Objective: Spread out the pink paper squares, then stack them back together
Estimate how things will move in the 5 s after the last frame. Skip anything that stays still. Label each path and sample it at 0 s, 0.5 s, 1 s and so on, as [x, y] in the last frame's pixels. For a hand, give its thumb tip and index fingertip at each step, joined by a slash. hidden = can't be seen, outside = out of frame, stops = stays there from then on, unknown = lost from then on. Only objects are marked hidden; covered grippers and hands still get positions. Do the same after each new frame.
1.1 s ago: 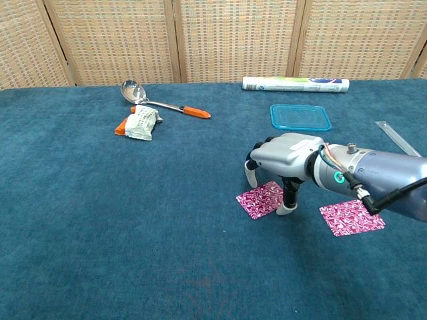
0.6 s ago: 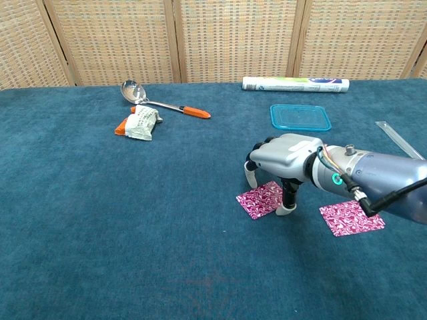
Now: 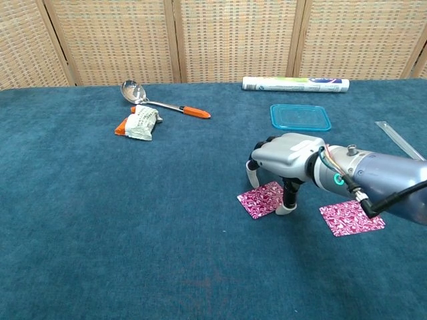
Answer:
pink patterned paper square: [264, 199] [273, 192] [305, 177] [336, 187] [350, 198] [355, 204] [353, 206] [350, 211] stops
silver robot hand: [278, 213]/[257, 187] [285, 204]/[266, 178] [318, 189]/[298, 163] [350, 198]/[330, 172] [365, 210]/[344, 183] [369, 217]/[347, 189] [369, 219]/[343, 188] [369, 212]/[337, 174] [371, 174]/[345, 136] [381, 150]/[361, 116] outside

